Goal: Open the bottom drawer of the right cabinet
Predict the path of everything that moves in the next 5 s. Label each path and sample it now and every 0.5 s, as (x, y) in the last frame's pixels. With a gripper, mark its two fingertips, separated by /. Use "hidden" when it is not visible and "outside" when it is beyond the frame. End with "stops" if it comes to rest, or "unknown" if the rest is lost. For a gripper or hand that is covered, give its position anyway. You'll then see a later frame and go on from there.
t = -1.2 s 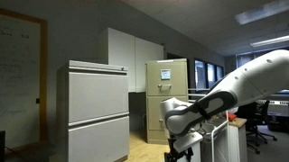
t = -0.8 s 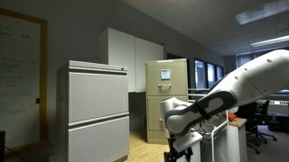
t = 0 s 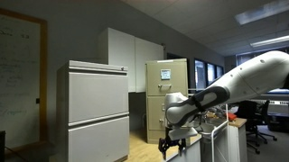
gripper: (180, 154)/(166, 157) (173, 135)/(160, 133) (169, 125)/(158, 119) (169, 123)/(161, 115) (173, 125)/(167, 117) (170, 129)/(165, 122) (169, 126)/(165, 122) (167, 124)/(165, 122) (166, 124)/(164, 122) (164, 123)/(164, 123) (164, 126)/(163, 125)

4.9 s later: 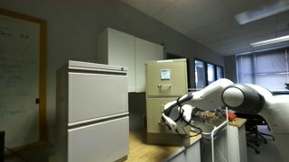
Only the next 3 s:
beige filing cabinet drawer: (168, 115) (167, 118) (167, 122) (166, 126) (165, 128) (165, 129) (165, 130)
gripper: (164, 125)/(164, 125) (163, 129)/(163, 128) (163, 133)/(162, 133) (162, 140)/(161, 138) (169, 153)/(161, 144) (175, 155)/(162, 143) (176, 155)/(162, 144)

